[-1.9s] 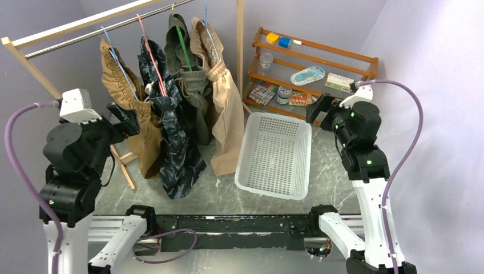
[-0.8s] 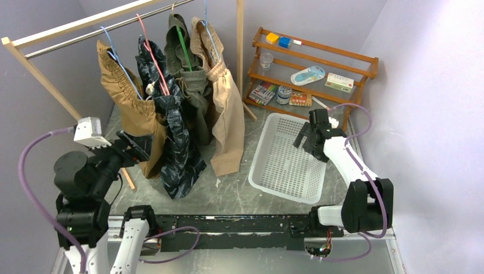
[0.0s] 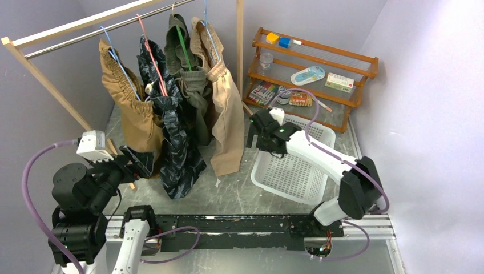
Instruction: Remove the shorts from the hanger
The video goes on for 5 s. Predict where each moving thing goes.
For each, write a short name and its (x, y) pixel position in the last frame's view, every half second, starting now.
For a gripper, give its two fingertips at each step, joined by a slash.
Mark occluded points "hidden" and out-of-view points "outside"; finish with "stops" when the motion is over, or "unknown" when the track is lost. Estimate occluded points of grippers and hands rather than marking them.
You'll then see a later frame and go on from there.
white plastic basket: (293, 159) (303, 157) (312, 158) (323, 159) (335, 160) stops
robot's left gripper: (131, 153)/(154, 150) (131, 157)/(152, 149) (130, 157)/(151, 149) (130, 157)/(151, 148) (134, 151)/(155, 145) (132, 152)/(152, 144) (123, 158)/(142, 144) (123, 160)/(142, 145) (129, 163)/(148, 149) (143, 161)/(162, 150) (132, 105)/(151, 95)
robot's right gripper: (252, 144)/(274, 148) (272, 155)/(294, 156) (268, 142)/(291, 146) (248, 149)/(269, 151) (276, 153)/(297, 158) (262, 139)/(281, 144) (229, 169)/(242, 163) (205, 166)/(218, 154) (232, 111)/(254, 108) (224, 97)/(244, 94) (222, 98)/(242, 94)

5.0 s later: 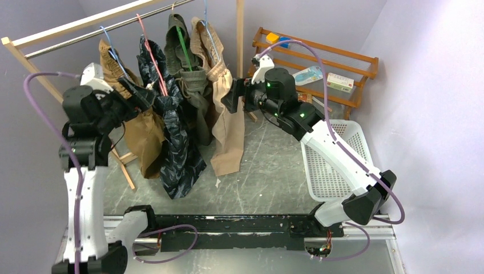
brown shorts: (136, 114) (150, 112) (161, 109) (157, 108) (156, 104) (155, 104) (152, 98) (148, 91) (153, 99) (167, 122) (182, 144)
blue wire hanger: (122, 69) (139, 60) (159, 54) (155, 55) (155, 56) (154, 56) (152, 53) (150, 51) (156, 62) (171, 88) (185, 113)
dark patterned shorts: (172, 125) (183, 122) (194, 118) (193, 117) (193, 117) (193, 117) (192, 117) (192, 116) (191, 114) (189, 112) (187, 110)
robot's left gripper: (137, 102)/(155, 92) (179, 78)/(188, 74) (191, 73)/(202, 69) (163, 91)/(181, 85) (137, 133)/(155, 121) (144, 156)/(160, 143) (145, 154)/(162, 142) (144, 155)/(162, 143) (144, 155)/(161, 143) (141, 156)/(158, 142) (138, 153)/(154, 139)
robot's right gripper: (222, 99)/(243, 95) (228, 107)/(248, 103) (230, 107)/(250, 103) (196, 127)/(208, 116) (172, 102)/(189, 92) (165, 99)/(175, 92) (171, 94)/(171, 93) (171, 94)/(171, 93) (168, 91)/(168, 91) (184, 112)/(184, 112) (228, 135)/(228, 135)

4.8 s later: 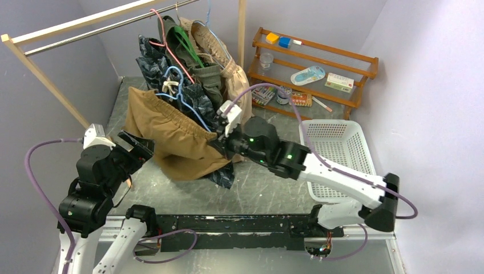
brown shorts: (176, 139) (195, 156) (214, 173) stops
blue wire hanger: (181, 105) (193, 129) (205, 152) (203, 152) (201, 151) (200, 151) (200, 151) (201, 151) (202, 153) (206, 156) (209, 156)
robot's left gripper: (138, 153)/(154, 140) (143, 150)/(159, 137) (159, 152)/(175, 142) (179, 160)/(191, 150) (177, 150)/(178, 150) (167, 152)/(179, 146) (167, 154)/(182, 148) (172, 150)/(180, 147) (169, 151)/(170, 151) (161, 147)/(161, 147) (153, 149)/(154, 149)
robot's right gripper: (209, 140)/(209, 140) (258, 140)/(259, 140) (244, 173)/(244, 173) (237, 174)/(237, 174) (235, 174)/(235, 174) (234, 178)/(234, 178) (235, 173)/(235, 173) (233, 175)/(234, 175) (237, 175)/(237, 175) (245, 178)/(245, 178) (253, 177)/(253, 177)

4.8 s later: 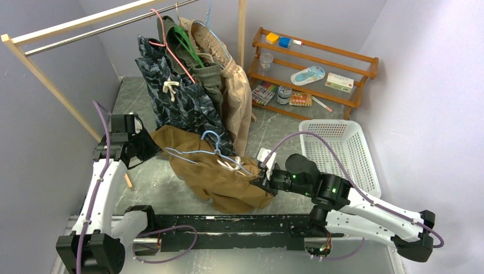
blue wire hanger: (211, 157) (204, 152) (196, 147) (188, 143) (184, 140) (184, 136) (185, 135) (183, 137) (176, 142) (169, 145) (163, 147)
robot's left gripper: (161, 151)/(161, 150) (158, 149)/(162, 146) (169, 157)/(177, 151) (173, 150)/(179, 145) (187, 144)/(195, 141) (191, 146)/(197, 142) (196, 146)/(202, 140) (201, 144)/(206, 139) (201, 141)/(201, 141) (194, 146)/(195, 145) (191, 147)/(192, 147)
robot's right gripper: (251, 180)/(251, 180) (248, 172)/(248, 172) (228, 169)/(228, 169) (219, 165)/(219, 165) (212, 164)/(212, 164) (210, 164)/(210, 164) (214, 160)/(214, 160) (209, 168)/(209, 168) (206, 170)/(207, 169) (204, 176)/(213, 168) (208, 178)/(218, 169)

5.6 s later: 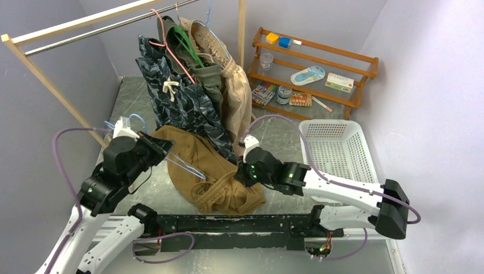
brown shorts: (209, 173) (238, 158) (241, 176) (241, 179) stops
blue wire hanger: (151, 145) (146, 149) (147, 150) (146, 151) (149, 150) (153, 149) (155, 145) (171, 125) (162, 102) (145, 86) (130, 74)
robot's left gripper: (173, 141)/(174, 141) (167, 146)/(167, 145) (169, 146)/(170, 145) (167, 147)/(168, 147) (172, 145)/(173, 144) (178, 144)/(178, 144) (176, 145)/(178, 143) (167, 155)/(178, 142) (158, 165)/(168, 151) (162, 169)/(173, 154) (163, 168)/(174, 154)
robot's right gripper: (236, 175)/(236, 175) (297, 124)/(297, 124) (268, 137)/(268, 137) (237, 163)/(248, 158) (219, 173)/(230, 160) (205, 184)/(210, 174) (202, 176)/(202, 176) (206, 167)/(206, 167) (199, 143)/(199, 143) (186, 129)/(186, 129) (171, 120)/(171, 120)

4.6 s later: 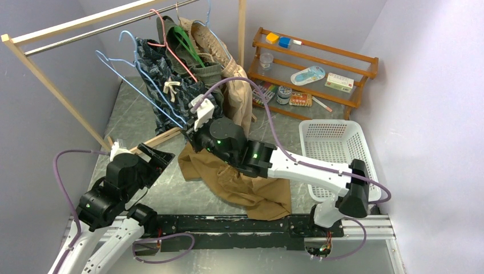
blue wire hanger: (141, 81) (125, 71) (117, 77) (130, 77) (143, 74) (130, 63) (119, 69) (129, 77) (136, 65) (128, 56) (120, 61)
robot's right gripper: (182, 128)/(182, 128) (168, 119)/(168, 119) (162, 122)/(162, 122) (167, 122)/(167, 122) (179, 121)/(179, 121) (165, 111)/(165, 110) (160, 117)/(160, 117) (165, 121)/(165, 121) (170, 114)/(170, 114) (161, 109)/(161, 109) (157, 111)/(157, 111)

